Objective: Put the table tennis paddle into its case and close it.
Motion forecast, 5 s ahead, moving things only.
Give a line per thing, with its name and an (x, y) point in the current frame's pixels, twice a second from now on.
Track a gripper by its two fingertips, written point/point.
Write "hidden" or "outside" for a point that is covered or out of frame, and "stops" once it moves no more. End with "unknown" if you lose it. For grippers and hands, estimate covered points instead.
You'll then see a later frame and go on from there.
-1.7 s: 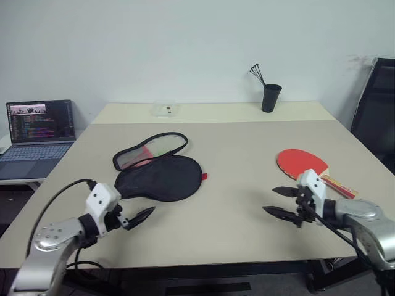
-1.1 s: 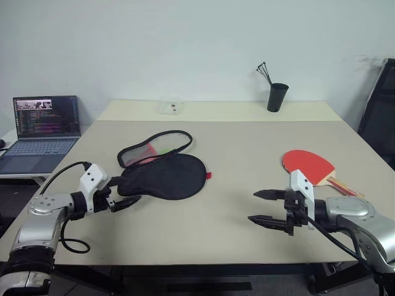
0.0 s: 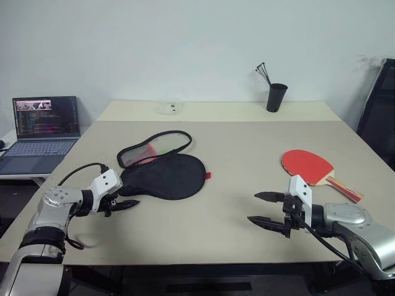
black and red paddle case: (163, 168) (180, 171) (203, 162) (208, 162) (207, 166) (206, 166) (205, 166) (206, 164) (214, 164) (225, 165) (226, 166)
green ring zipper pull: (165, 154) (173, 157) (183, 156) (184, 155) (183, 155) (182, 155) (181, 155) (181, 155) (189, 155) (199, 155) (199, 155)
left gripper: (140, 202)/(128, 191) (175, 204)/(171, 199) (225, 182)/(222, 179) (211, 174)/(204, 166) (182, 170)/(168, 156) (170, 174)/(155, 157) (170, 174)/(154, 157) (172, 176)/(157, 159) (182, 181)/(168, 163) (191, 184)/(178, 164) (192, 184)/(179, 165)
right gripper: (247, 217)/(254, 195) (252, 213)/(261, 193) (262, 207)/(272, 187) (256, 196)/(269, 181) (247, 184)/(262, 175) (234, 181)/(249, 172) (221, 183)/(235, 174) (229, 177)/(236, 173) (247, 176)/(251, 173) (262, 175)/(265, 172) (264, 169)/(278, 164)

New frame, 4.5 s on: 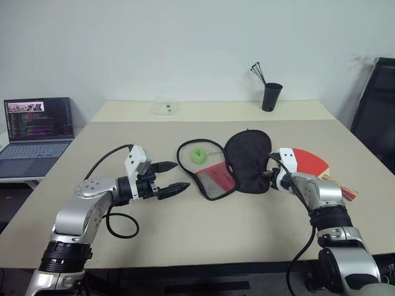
red table tennis paddle: (310, 170) (310, 170) (311, 170) (309, 170) (305, 169) (307, 166) (307, 168) (304, 171) (306, 160) (256, 149) (241, 149)
left gripper: (191, 184)/(178, 164) (192, 184)/(179, 165) (195, 183)/(183, 164) (203, 181)/(192, 159) (206, 180)/(197, 157) (206, 181)/(197, 158) (205, 183)/(196, 161) (204, 184)/(195, 162) (202, 187)/(192, 164) (204, 188)/(193, 166) (204, 190)/(193, 167)
right gripper: (262, 175)/(264, 173) (264, 169)/(277, 165) (295, 166)/(314, 161) (321, 179)/(341, 174) (318, 185)/(339, 180) (318, 184)/(334, 179) (314, 186)/(328, 182) (306, 186)/(319, 184) (307, 176)/(318, 174) (258, 171)/(267, 169) (239, 171)/(249, 169)

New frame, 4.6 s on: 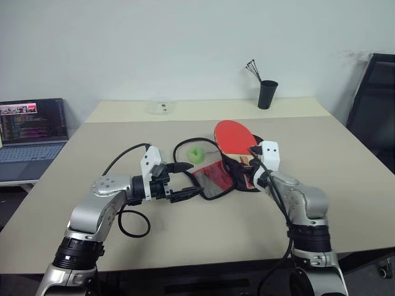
red table tennis paddle: (238, 147) (242, 150) (246, 154) (248, 155) (247, 155) (247, 155) (246, 155) (246, 155) (243, 157) stops
left gripper: (205, 189)/(194, 166) (204, 190)/(193, 167) (203, 191)/(193, 169) (190, 193)/(178, 172) (181, 191)/(168, 172) (183, 189)/(170, 169) (185, 189)/(173, 169) (187, 188)/(174, 168) (188, 188)/(174, 168) (188, 187)/(174, 168) (171, 181)/(170, 179)
right gripper: (239, 170)/(248, 168) (239, 171)/(249, 169) (239, 172)/(249, 170) (235, 161)/(250, 157) (238, 159)/(257, 153) (235, 168)/(252, 163) (236, 170)/(253, 165) (236, 173)/(251, 168) (235, 175)/(251, 170) (226, 168)/(246, 162) (235, 167)/(254, 158)

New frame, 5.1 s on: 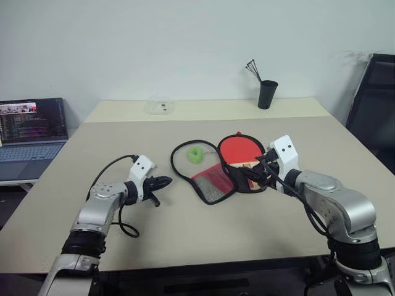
black and red paddle case: (219, 168) (231, 162) (242, 157) (243, 161) (244, 161) (240, 161) (235, 162) (213, 175) (214, 195) (217, 210) (218, 213)
red table tennis paddle: (243, 157) (244, 157) (246, 157) (242, 157) (244, 157) (239, 157) (233, 157) (212, 170) (212, 188) (216, 202) (217, 204)
green ring zipper pull: (196, 155) hidden hidden (194, 155) (196, 155) (192, 156) (188, 158) (177, 162) (174, 169) (177, 173) (177, 174)
left gripper: (173, 180)/(172, 178) (203, 168)/(202, 166) (233, 157)/(232, 154) (229, 153)/(228, 150) (198, 152)/(197, 150) (190, 153)/(188, 151) (185, 165)/(183, 163) (175, 198)/(173, 195) (174, 211)/(173, 208) (175, 219)/(174, 216) (175, 219)/(174, 216)
right gripper: (237, 167)/(256, 158) (253, 168)/(271, 159) (269, 169)/(287, 160) (277, 164)/(296, 159) (256, 165)/(274, 162) (249, 169)/(263, 166) (243, 172)/(248, 170) (219, 184)/(222, 182) (222, 205)/(225, 202) (226, 222)/(230, 218) (226, 225)/(234, 221)

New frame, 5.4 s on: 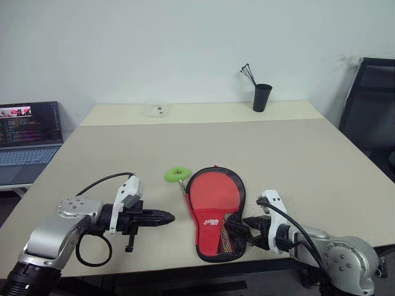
green ring zipper pull: (177, 174) (177, 174) (181, 172) (185, 171) (187, 170) (187, 168) (189, 170) (200, 160) hidden hidden hidden
left gripper: (175, 219)/(175, 216) (173, 194)/(171, 191) (174, 178)/(159, 169) (185, 177)/(170, 167) (191, 176)/(179, 167) (191, 174)/(187, 170) (193, 176)/(191, 173) (201, 165)/(199, 162) (218, 160)/(216, 157) (243, 165)/(241, 162) (246, 165)/(240, 159)
right gripper: (223, 224)/(243, 220) (203, 197)/(221, 187) (191, 192)/(209, 180) (190, 194)/(208, 181) (192, 196)/(209, 184) (194, 197)/(211, 184) (201, 199)/(214, 188) (202, 202)/(216, 194) (202, 208)/(217, 200) stops

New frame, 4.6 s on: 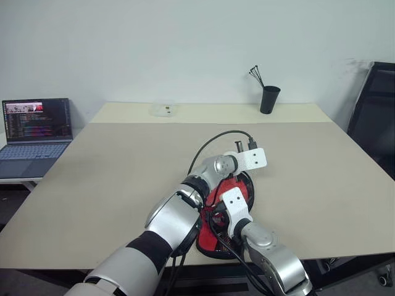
green ring zipper pull: hidden hidden (249, 171) (252, 178) (253, 178) (252, 178) (253, 176) (257, 182) (264, 206) (269, 236) (266, 292)
left gripper: (248, 166)/(247, 163) (245, 165)/(238, 158) (237, 164)/(226, 154) (216, 171)/(207, 158) (223, 189)/(216, 173) (233, 197)/(227, 181) (234, 199)/(228, 183) (235, 200)/(230, 183) (238, 202)/(233, 185) (241, 203)/(236, 186) (244, 204)/(238, 187)
right gripper: (204, 212)/(218, 203) (201, 211)/(215, 202) (198, 210)/(214, 199) (206, 200)/(224, 187) (232, 177)/(249, 165) (238, 177)/(255, 167) (246, 179)/(257, 172) (255, 186)/(259, 182) (260, 211)/(264, 208) (264, 242)/(270, 240) (270, 295)/(275, 295)

